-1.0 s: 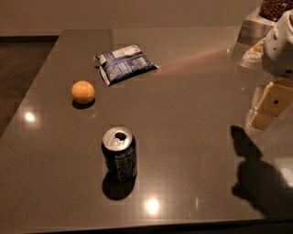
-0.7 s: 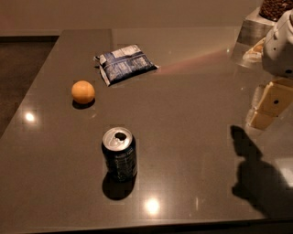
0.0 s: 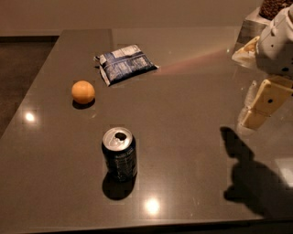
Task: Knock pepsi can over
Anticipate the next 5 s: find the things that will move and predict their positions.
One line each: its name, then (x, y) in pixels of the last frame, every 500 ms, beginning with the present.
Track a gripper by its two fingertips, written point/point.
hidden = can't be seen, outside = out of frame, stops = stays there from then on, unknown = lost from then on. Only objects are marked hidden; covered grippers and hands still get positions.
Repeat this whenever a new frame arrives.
blue pepsi can: (120, 154) (120, 154) (120, 154) (120, 154) (120, 154) (120, 154) (120, 154) (120, 154) (120, 154) (128, 145) (141, 129)
robot gripper with tan fingers: (243, 133)/(233, 58) (223, 141)/(211, 64) (198, 157)/(182, 78) (174, 173)/(159, 93) (159, 182)/(147, 102) (150, 188)/(139, 109) (143, 188)/(133, 114) (136, 188)/(127, 118) (125, 173)/(124, 133) (132, 158)/(132, 124) (146, 138)/(145, 108)

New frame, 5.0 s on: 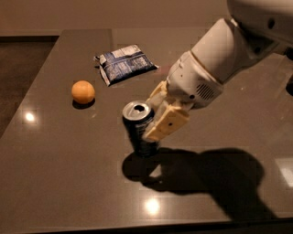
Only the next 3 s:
blue pepsi can: (141, 129) (157, 121) (172, 113) (181, 112) (189, 112) (190, 119) (188, 127)
robot gripper with tan fingers: (146, 138)/(145, 108) (162, 129)/(159, 101) (178, 119)/(173, 94) (186, 120)/(180, 95) (194, 120)/(187, 96) (192, 128)/(186, 104) (191, 136)/(185, 112)

